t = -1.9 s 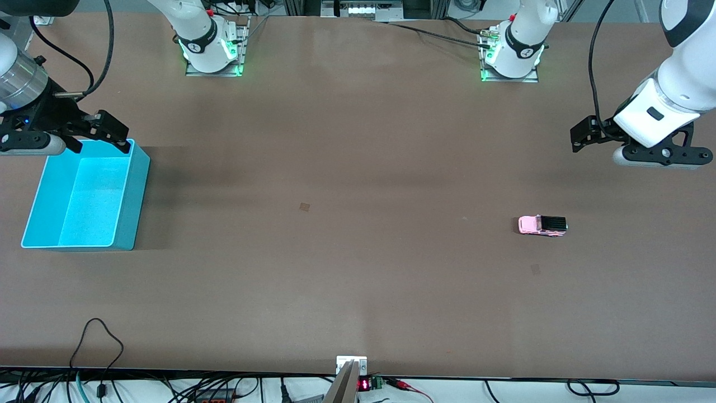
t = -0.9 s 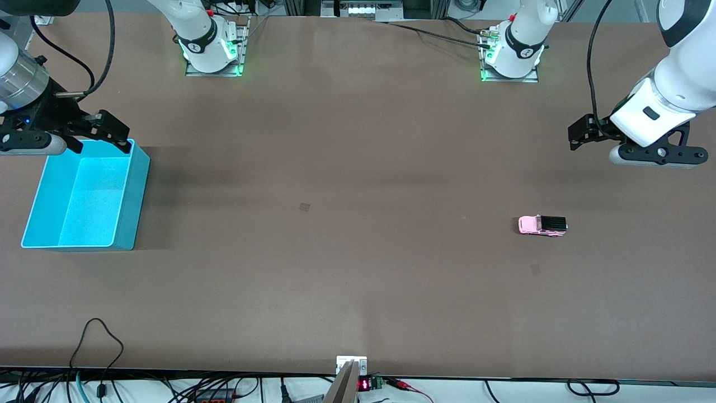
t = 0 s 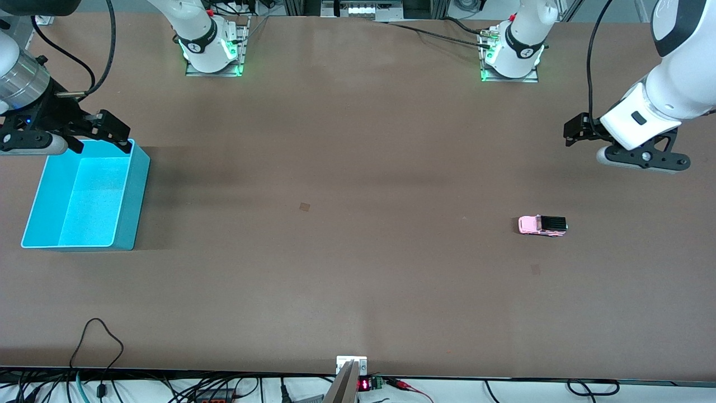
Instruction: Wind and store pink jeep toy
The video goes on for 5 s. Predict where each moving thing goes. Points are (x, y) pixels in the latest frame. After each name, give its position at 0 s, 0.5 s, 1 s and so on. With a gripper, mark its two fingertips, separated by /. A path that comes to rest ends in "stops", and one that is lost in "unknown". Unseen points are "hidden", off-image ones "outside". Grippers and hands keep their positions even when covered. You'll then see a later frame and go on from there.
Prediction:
pink toy jeep: (543, 225) (543, 225) (543, 225) (543, 225) (543, 225) (543, 225) (538, 226) (518, 221) (529, 221) (558, 221) (587, 222)
robot's left gripper: (569, 142)/(613, 148) (569, 128)/(605, 151) (565, 152)/(582, 185) (557, 196)/(563, 228) (550, 209)/(554, 238) (544, 217)/(546, 234) (542, 219)/(543, 234) (516, 212)/(516, 227) (529, 212)/(530, 228) (562, 213)/(563, 228) (595, 213)/(597, 228)

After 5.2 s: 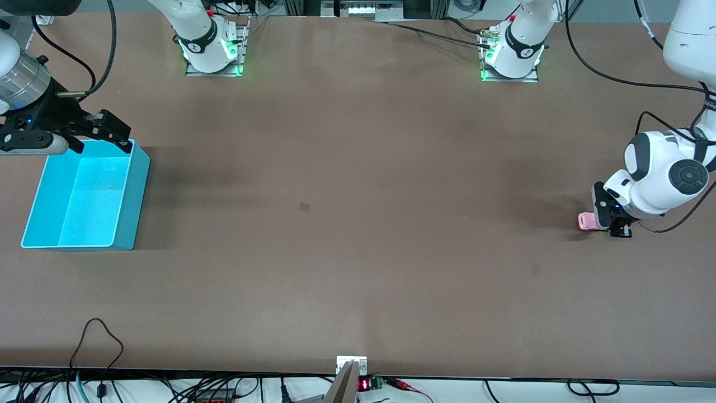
pink toy jeep: (602, 222) (604, 222) (601, 221) (587, 220) (559, 218) (497, 214) (432, 209) (346, 203) (257, 194) (187, 187) (164, 185)
robot's left gripper: (605, 213)/(607, 228) (607, 213)/(609, 229) (606, 213)/(609, 229) (597, 204)/(598, 232) (606, 188)/(609, 219) (585, 176)/(597, 208) (556, 164)/(582, 191) (551, 160)/(590, 178) (584, 173)/(628, 176) (589, 161)/(632, 163) (590, 155)/(633, 160)

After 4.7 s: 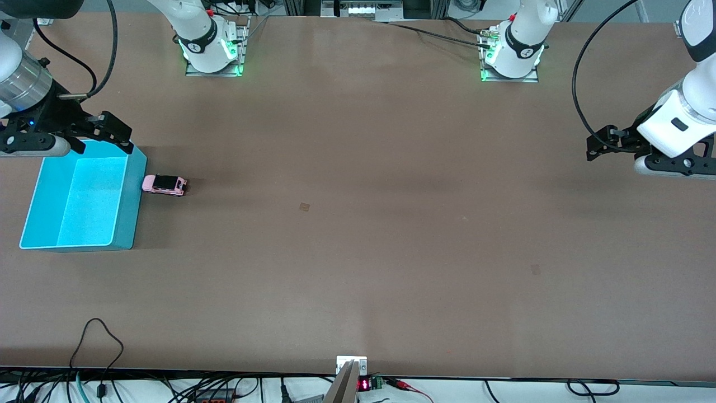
pink toy jeep: (164, 185) (164, 185) (164, 185) (164, 185) (164, 185) (164, 185) (163, 186) (153, 187) (128, 185) (103, 182) (92, 181)
robot's right gripper: (87, 152)/(130, 152) (100, 156)/(141, 145) (111, 178)/(141, 152) (134, 190)/(150, 161) (147, 200)/(158, 172) (157, 198)/(168, 172) (162, 193)/(167, 179) (149, 197)/(157, 183) (125, 205)/(139, 193) (99, 191)/(117, 186) (77, 182)/(94, 181)

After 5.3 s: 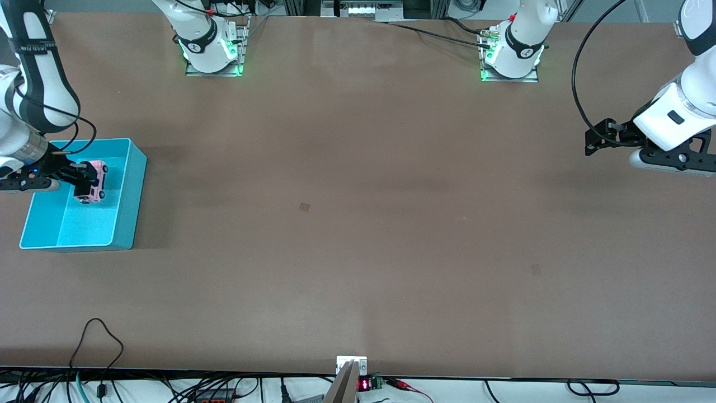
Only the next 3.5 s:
robot's right gripper: (81, 185)/(97, 184) (87, 187)/(102, 187) (87, 188)/(104, 187) (67, 192)/(99, 184) (60, 190)/(98, 179) (68, 177)/(110, 168) (81, 150)/(125, 144) (64, 129)/(111, 125)

